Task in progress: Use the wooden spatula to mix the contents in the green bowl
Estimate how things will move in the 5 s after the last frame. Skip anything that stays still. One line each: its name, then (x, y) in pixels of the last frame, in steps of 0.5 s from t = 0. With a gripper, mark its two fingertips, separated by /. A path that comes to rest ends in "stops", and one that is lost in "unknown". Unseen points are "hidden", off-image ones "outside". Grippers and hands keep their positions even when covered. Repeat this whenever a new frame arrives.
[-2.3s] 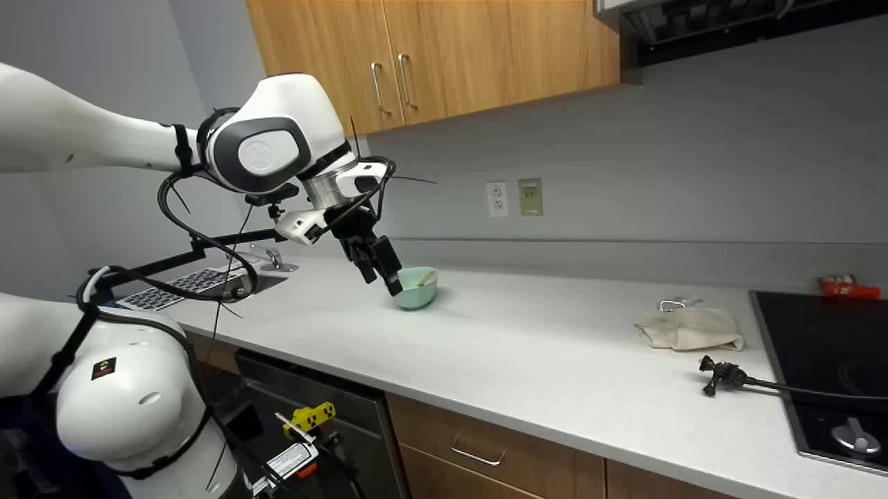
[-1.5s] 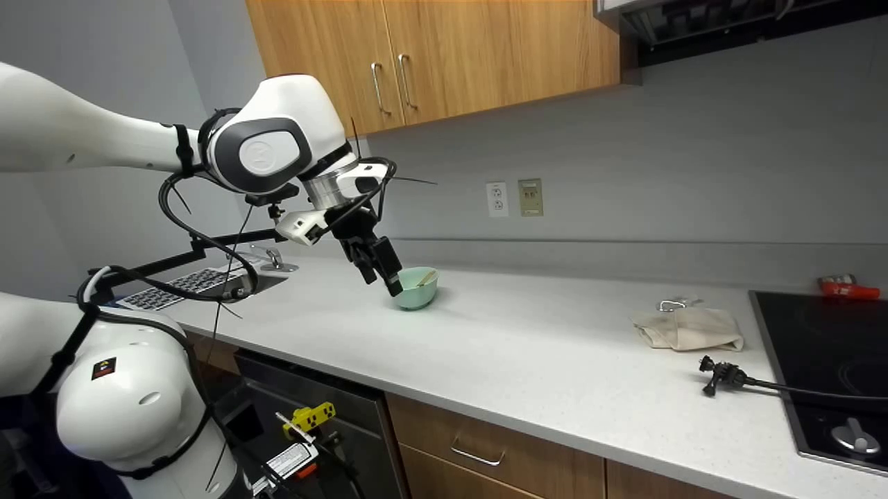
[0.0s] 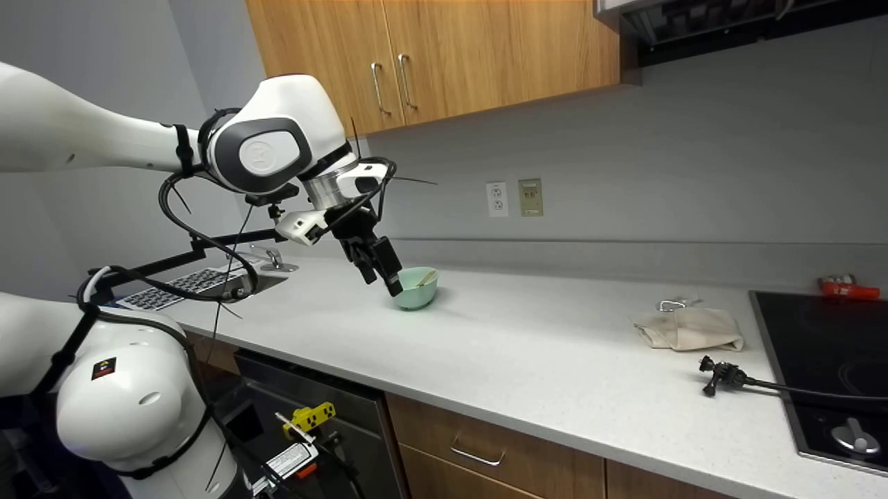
gripper: (397, 292)/(374, 282) (398, 294)/(374, 283) (398, 297)/(375, 287) (400, 299)/(375, 289) (414, 284)/(385, 279) (416, 273)/(386, 269) (417, 275)/(386, 271) (429, 267)/(397, 268) (434, 258)/(400, 264) (426, 263)/(391, 270) (426, 261)/(392, 269)

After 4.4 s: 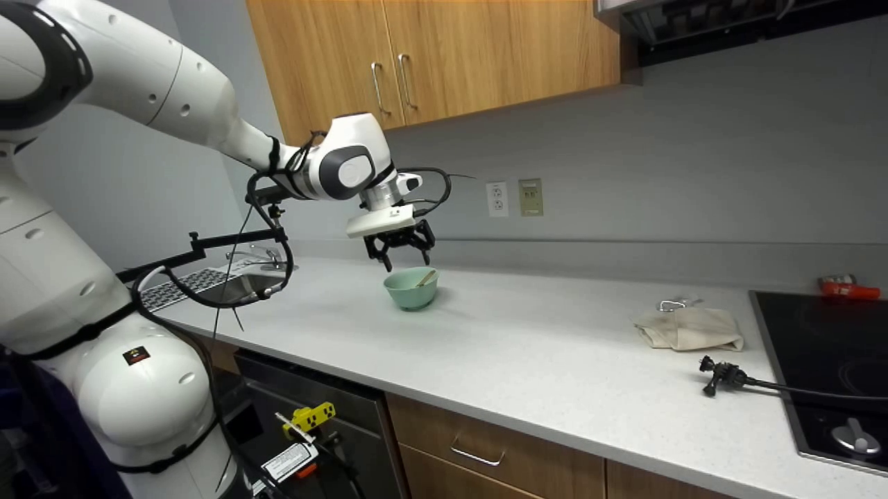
gripper: (427, 263)/(392, 270) (426, 261)/(392, 269) (436, 256)/(403, 268) (436, 259)/(405, 273) (434, 255)/(404, 268) (436, 264)/(406, 277) (441, 271)/(411, 285) (442, 276)/(418, 288) (435, 282)/(428, 286) (435, 277)/(430, 280) (437, 269)/(432, 273)

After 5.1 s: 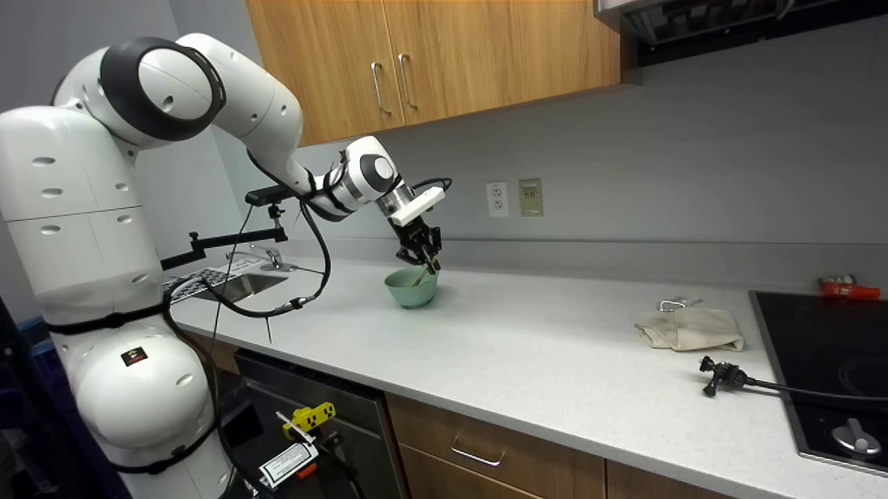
gripper: (438, 269)/(434, 272) (449, 257)/(446, 261) (451, 238)/(449, 243) (448, 253)/(445, 257) (449, 253)/(447, 257) (455, 245)/(454, 249) (455, 245)/(454, 249) (439, 261)/(437, 265) (429, 263)/(426, 267) (433, 250)/(431, 253) (440, 250)/(438, 253)

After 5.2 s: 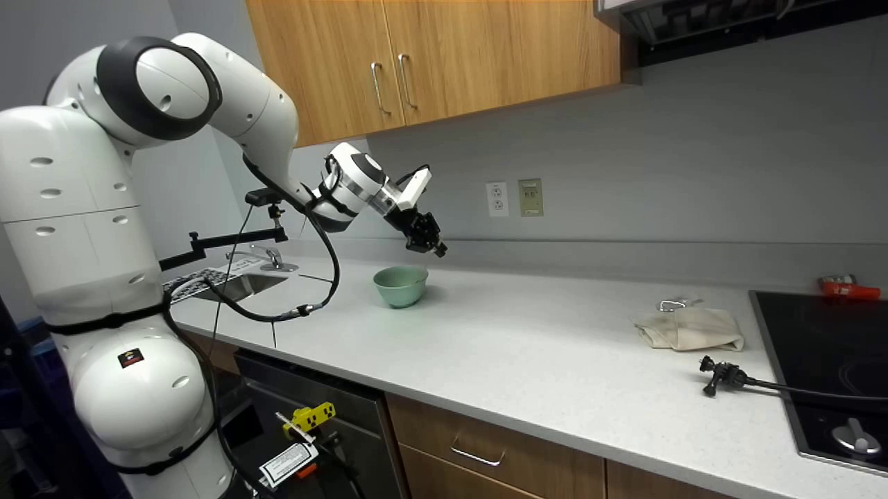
gripper: (444, 250)/(443, 254) (440, 257)/(438, 261) (437, 253)/(434, 257) (445, 246)/(442, 250) (436, 254)/(434, 258) (426, 253)/(422, 256) (433, 246)/(429, 250) (434, 252)/(430, 255) (422, 254)/(418, 257) (429, 248)/(426, 251) (434, 258)/(430, 261)

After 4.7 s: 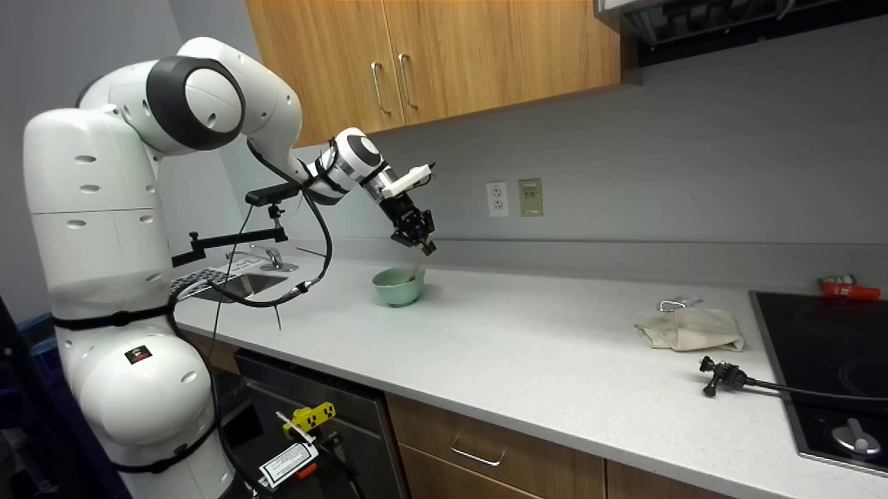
gripper: (435, 249)/(431, 252) (431, 264)/(427, 267) (426, 259)/(422, 262) (427, 257)/(423, 260) (428, 258)/(424, 260) (417, 275)/(412, 277) (416, 276)/(411, 278) (421, 272)/(410, 276) (431, 258)/(405, 270) (433, 264)/(402, 274) (437, 266)/(403, 272)

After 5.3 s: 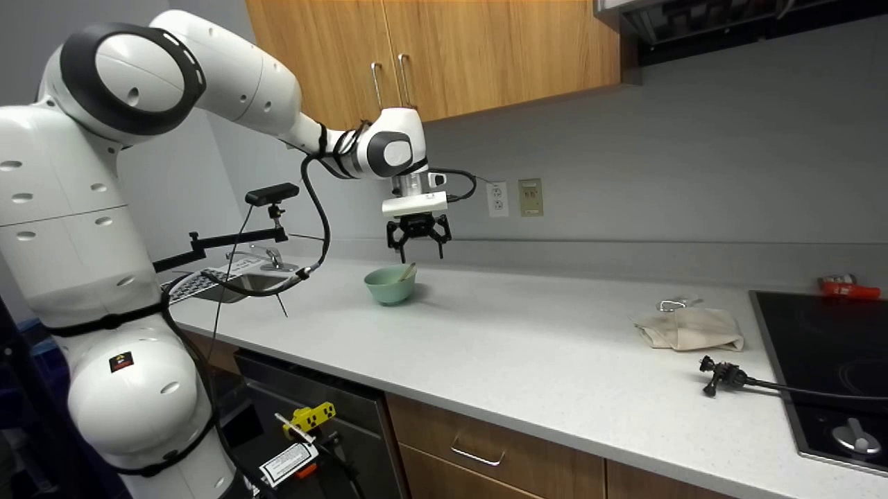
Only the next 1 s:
gripper: (441, 257)/(407, 262) (441, 232)/(407, 237) (416, 212)/(384, 212)

